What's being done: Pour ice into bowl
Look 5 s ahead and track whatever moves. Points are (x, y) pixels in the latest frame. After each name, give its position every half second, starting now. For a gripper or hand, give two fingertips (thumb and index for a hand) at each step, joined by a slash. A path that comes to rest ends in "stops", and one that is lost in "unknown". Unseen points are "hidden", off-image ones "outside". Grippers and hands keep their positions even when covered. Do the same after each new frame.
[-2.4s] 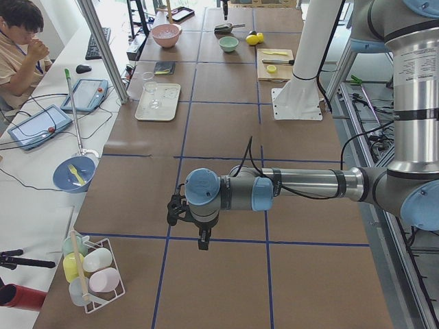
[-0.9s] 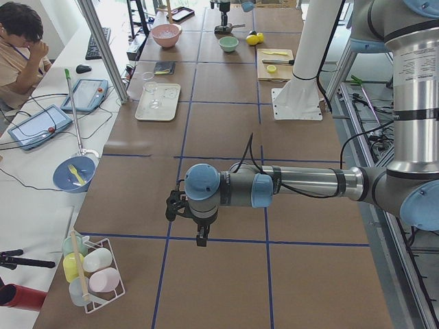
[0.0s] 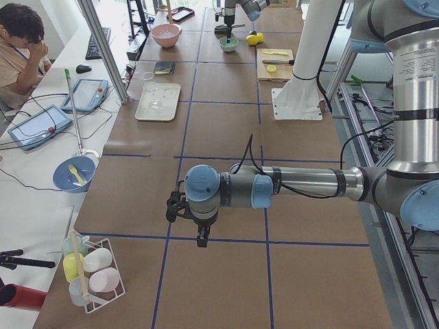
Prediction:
green bowl: (228, 44) (229, 44) (225, 46) (218, 51) (220, 76) (220, 95) (220, 106) (220, 108) stops
human hand on the left: (39, 44)/(43, 45) (40, 43)/(44, 44) (40, 43)/(44, 44) (43, 44)/(47, 45) (60, 52)/(63, 55) (69, 58)/(72, 63) (70, 61)/(73, 66) stops
robot's left gripper: (205, 241)/(209, 215) (204, 239)/(208, 214) (204, 239)/(208, 213) (202, 238)/(207, 212) (202, 238)/(207, 212) (203, 238)/(207, 213) (202, 237)/(207, 212) (199, 237)/(205, 212) (198, 228)/(205, 204) (202, 211)/(211, 188) (203, 188)/(211, 166)
robot's right gripper: (230, 43)/(229, 39) (230, 44)/(230, 42) (228, 43)/(228, 43) (221, 52)/(221, 52) (224, 77)/(224, 77) (225, 97)/(225, 97) (225, 105)/(226, 105) (228, 109)/(228, 108) (223, 98)/(228, 96) (221, 76)/(227, 73) (220, 72)/(226, 70)

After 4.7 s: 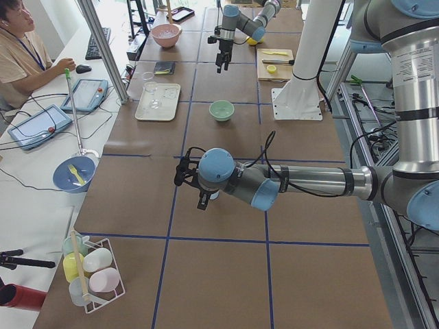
human hand on the left: (71, 61)/(74, 66) (71, 61)/(74, 66) (71, 61)/(74, 66) (70, 61)/(74, 66) (70, 62)/(74, 66) (70, 62)/(74, 66) (69, 61)/(73, 65) (68, 60)/(71, 64) (73, 61)/(78, 66) (79, 62)/(85, 67) (84, 64)/(91, 68)
robot's left gripper: (203, 202)/(210, 179) (205, 182)/(211, 162) (220, 176)/(221, 158) (226, 183)/(225, 165) (226, 195)/(225, 177) (222, 196)/(221, 179) (219, 198)/(219, 182) (217, 200)/(217, 184) (212, 202)/(211, 186) (209, 201)/(207, 185) (207, 201)/(206, 185)

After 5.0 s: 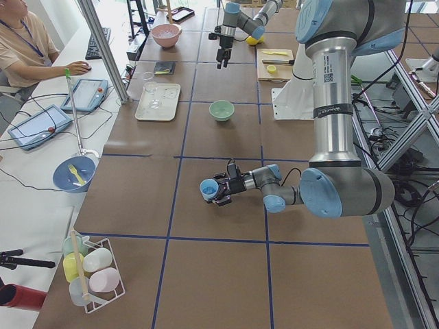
light blue cup: (209, 189) (208, 169) (208, 149) (208, 129) (216, 113) (219, 113) (221, 112) stops
human hand on the right: (44, 63)/(41, 66) (44, 64)/(41, 67) (44, 64)/(41, 67) (44, 64)/(40, 67) (44, 64)/(41, 67) (46, 63)/(43, 67) (47, 61)/(44, 65) (43, 56)/(41, 62) (40, 45)/(40, 50) (41, 22)/(39, 19) (41, 14)/(40, 8)
robot's left gripper: (207, 201)/(206, 185) (205, 200)/(204, 188) (200, 173)/(202, 163) (203, 132)/(207, 126) (210, 115)/(214, 114) (212, 112)/(217, 116) (217, 110)/(221, 118) (218, 104)/(222, 114) (219, 104)/(222, 116) stops
robot's right gripper: (220, 70)/(226, 68) (220, 69)/(226, 67) (221, 68)/(226, 66) (222, 65)/(227, 63) (221, 61)/(227, 59) (219, 58)/(225, 56) (218, 58)/(225, 55) stops

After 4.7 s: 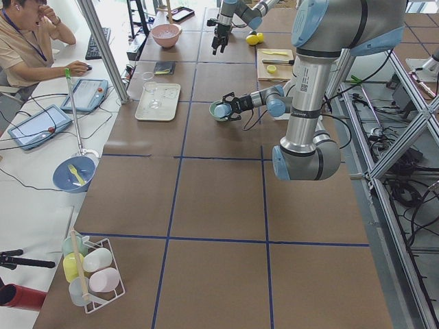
light blue cup: (222, 110) (222, 109) (222, 108) (221, 117) (220, 130) (219, 142) (218, 153) (217, 162) (216, 170) (216, 177) (216, 182)
human hand on the right: (41, 14)/(39, 8) (41, 13)/(40, 8) (42, 13)/(40, 8) (41, 16)/(39, 12) (40, 20)/(37, 17) (39, 24)/(36, 22) (41, 42)/(41, 46) (45, 55)/(47, 64) (48, 55)/(49, 62) (51, 54)/(51, 61) (53, 54)/(52, 60)
robot's left gripper: (217, 106)/(221, 118) (216, 103)/(220, 115) (216, 101)/(220, 112) (216, 113)/(221, 117) (218, 128)/(220, 126) (218, 149)/(217, 144) (216, 163)/(214, 155) (214, 172)/(211, 162) (215, 185)/(211, 174) (214, 188)/(210, 177) (215, 193)/(210, 182)

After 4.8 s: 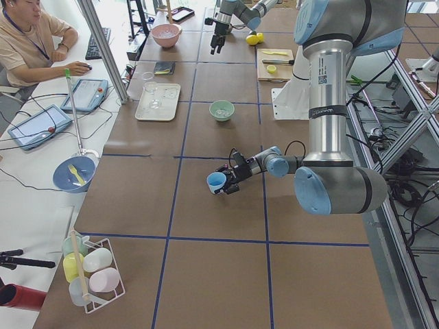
robot's left gripper: (215, 192)/(210, 181) (215, 192)/(210, 181) (216, 191)/(210, 177) (214, 186)/(207, 171) (206, 173)/(200, 158) (200, 162)/(198, 147) (198, 163)/(198, 149) (194, 162)/(196, 149) (190, 167)/(195, 156) (189, 178)/(196, 164) (188, 202)/(199, 184)
robot's right gripper: (213, 55)/(219, 54) (213, 55)/(219, 54) (214, 55)/(219, 54) (214, 56)/(220, 55) (214, 56)/(220, 55) (215, 56)/(220, 55) (215, 56)/(220, 55) (215, 56)/(220, 55) (215, 56)/(220, 55) (216, 58)/(221, 57) (221, 70)/(226, 67)

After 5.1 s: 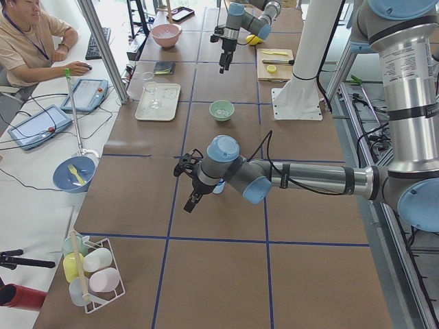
green bowl: (222, 110) (222, 110) (222, 110) (222, 110) (222, 111) (221, 100) (219, 77) (217, 53) (219, 42) (222, 42) (224, 47)
robot's left gripper: (188, 208)/(199, 190) (188, 229)/(200, 209) (188, 229)/(199, 209) (187, 229)/(199, 209) (187, 229)/(199, 209) (187, 228)/(199, 208) stops
robot's right gripper: (222, 73)/(227, 71) (222, 93)/(227, 87) (224, 102)/(226, 94) (226, 107)/(227, 98) (226, 108)/(227, 102) (223, 104)/(223, 104) (220, 78)/(220, 78) (219, 51)/(219, 51) (222, 39)/(222, 38) (225, 41)/(225, 40) (227, 46)/(227, 45)

